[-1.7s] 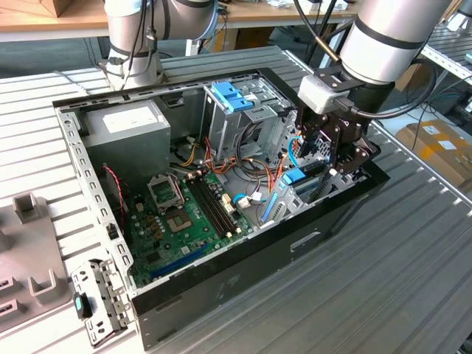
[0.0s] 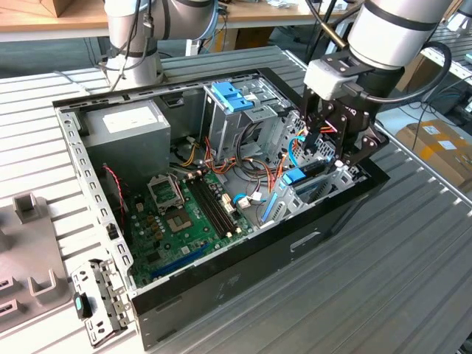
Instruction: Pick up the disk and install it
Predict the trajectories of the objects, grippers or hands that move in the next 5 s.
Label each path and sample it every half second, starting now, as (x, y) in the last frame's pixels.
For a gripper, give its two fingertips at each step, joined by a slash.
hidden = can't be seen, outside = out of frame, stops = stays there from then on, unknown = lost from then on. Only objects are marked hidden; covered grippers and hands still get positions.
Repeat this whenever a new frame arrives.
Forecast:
gripper: (310, 147)/(331, 169) (312, 144)/(334, 165) (313, 143)/(334, 165) (314, 142)/(336, 164) (318, 141)/(340, 162) (315, 138)/(336, 159) (315, 141)/(336, 162) (315, 142)/(335, 162) (315, 142)/(335, 162) (315, 142)/(335, 162) (317, 145)/(332, 160)

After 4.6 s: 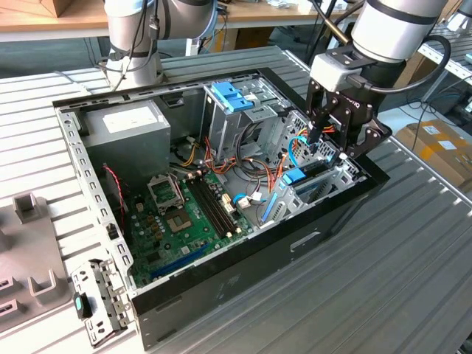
gripper: (315, 142)/(335, 162) (317, 145)/(332, 160) (321, 150)/(327, 156) (322, 151)/(326, 156) (321, 151)/(326, 156) (323, 153)/(324, 154) (324, 153)/(324, 153) (322, 151)/(326, 156) stops

